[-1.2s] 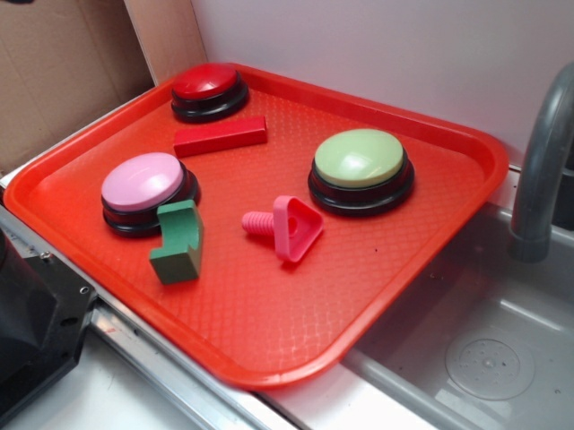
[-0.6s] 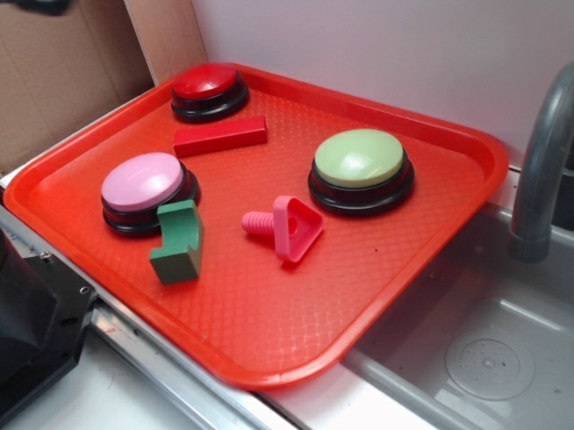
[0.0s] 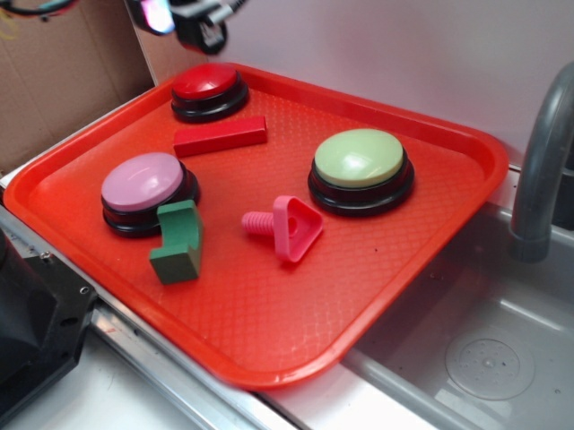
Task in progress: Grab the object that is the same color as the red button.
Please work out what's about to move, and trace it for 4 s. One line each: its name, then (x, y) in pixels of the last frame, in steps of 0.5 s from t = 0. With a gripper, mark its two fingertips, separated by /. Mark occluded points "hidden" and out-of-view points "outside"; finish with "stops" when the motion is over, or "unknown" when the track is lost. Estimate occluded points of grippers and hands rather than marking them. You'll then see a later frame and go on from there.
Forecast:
red rectangular block: (221, 136) (221, 136) (221, 136) (221, 136) (221, 137) (214, 125) (202, 106) (190, 87) (183, 75)
robot's right gripper: (160, 42)/(204, 57) (185, 56)/(218, 73) (191, 80)/(218, 94) (192, 106)/(214, 121) (183, 129)/(204, 151) (201, 141)/(218, 165) (218, 150)/(229, 170) (191, 102)/(207, 119) (168, 80)/(190, 93)

